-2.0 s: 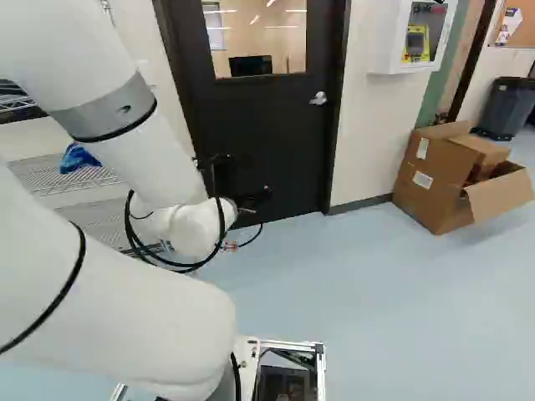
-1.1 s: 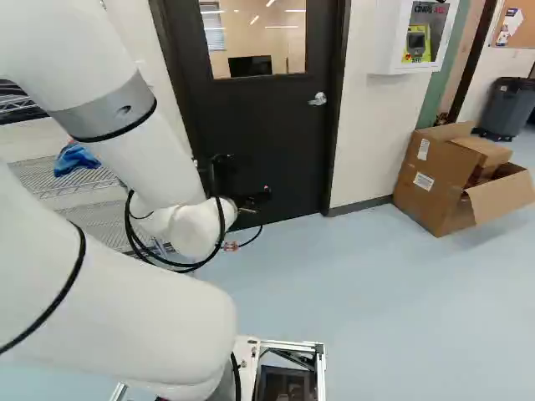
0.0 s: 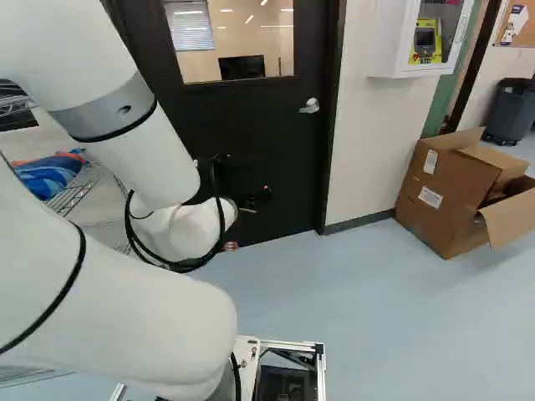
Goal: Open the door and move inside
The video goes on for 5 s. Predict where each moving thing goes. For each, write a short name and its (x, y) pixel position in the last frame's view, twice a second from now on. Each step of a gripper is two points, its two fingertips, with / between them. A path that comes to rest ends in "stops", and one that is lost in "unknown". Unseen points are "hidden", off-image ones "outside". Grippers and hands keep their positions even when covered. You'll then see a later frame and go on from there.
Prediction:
black door with window and lever handle: (233, 117) (221, 122) (210, 127) (202, 131) (194, 134) (190, 135) stops
black robot gripper: (271, 192)/(258, 194) (271, 192)/(258, 194) (271, 192)/(258, 194) (271, 192)/(259, 193) (271, 191)/(259, 193) (273, 187)/(260, 188) (274, 176)/(263, 177) (276, 162)/(265, 163) (276, 151)/(265, 152) (276, 141)/(265, 141) (276, 129)/(265, 129)

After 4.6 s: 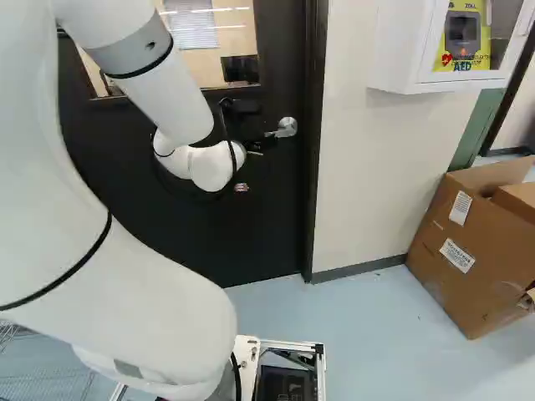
black robot gripper: (276, 139)/(265, 139) (275, 127)/(265, 127) (275, 115)/(265, 115) (277, 111)/(267, 112) (278, 116)/(269, 116) (278, 125)/(269, 125) (277, 136)/(268, 136) (278, 146)/(268, 146) (280, 157)/(271, 157) stops

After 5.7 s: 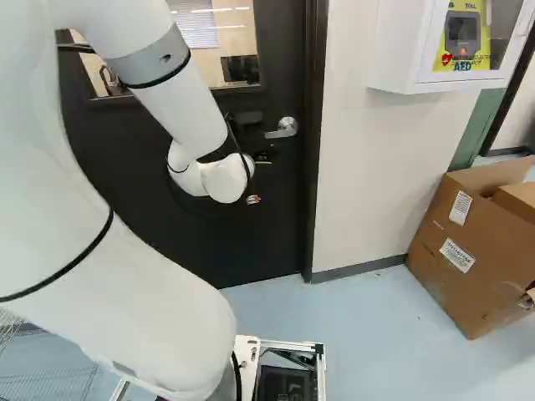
black robot gripper: (279, 150)/(269, 150) (279, 139)/(269, 140) (279, 129)/(269, 130) (283, 122)/(273, 123) (285, 127)/(276, 127) (286, 135)/(278, 136) (288, 145)/(279, 145) (288, 153)/(279, 153) stops

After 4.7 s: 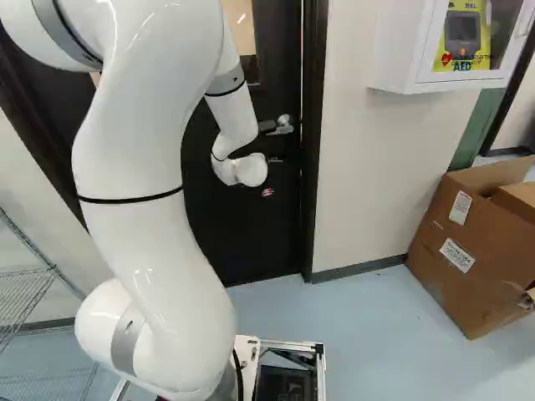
black door with window and lever handle: (188, 134) (186, 133) (185, 132) (183, 131) (181, 130) (179, 129) stops
black robot gripper: (288, 153)/(280, 153) (288, 151)/(280, 151) (285, 149)/(278, 149) (282, 147)/(275, 147) (279, 145)/(273, 145) (275, 143)/(268, 143) (271, 142)/(264, 142) (270, 143)/(263, 143) (269, 144)/(261, 144) (267, 147)/(259, 147) (265, 150)/(257, 150)

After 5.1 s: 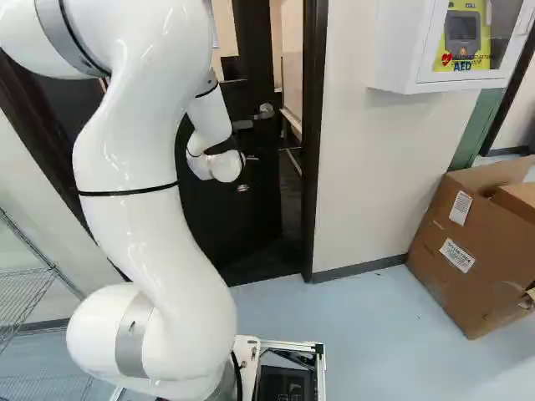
black door with window and lever handle: (176, 127) (176, 127) (176, 127) (176, 127) (176, 127) (176, 127) (175, 128) (174, 130) (174, 133) (174, 137) (174, 139)
black robot gripper: (265, 150)/(257, 150) (264, 155)/(255, 155) (265, 162)/(256, 163) (268, 170)/(258, 171) (270, 177)/(259, 177) stops

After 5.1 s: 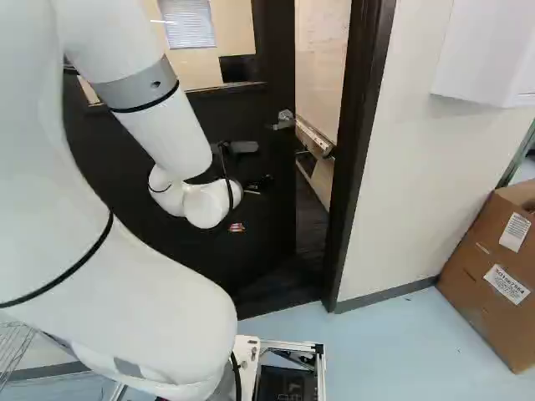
black door with window and lever handle: (174, 140) (179, 142) (186, 144) (187, 144) (188, 144) (188, 144) (185, 143) (181, 140) (176, 138) (170, 136) (166, 134)
black robot gripper: (272, 180)/(260, 180) (272, 180)/(260, 180) (272, 180)/(260, 180) (272, 180)/(261, 180) (273, 180)/(261, 180) (272, 179)/(261, 178) (268, 176)/(257, 175) (263, 174)/(252, 173) (255, 172)/(246, 170) (248, 169)/(239, 168) (243, 168)/(234, 166)

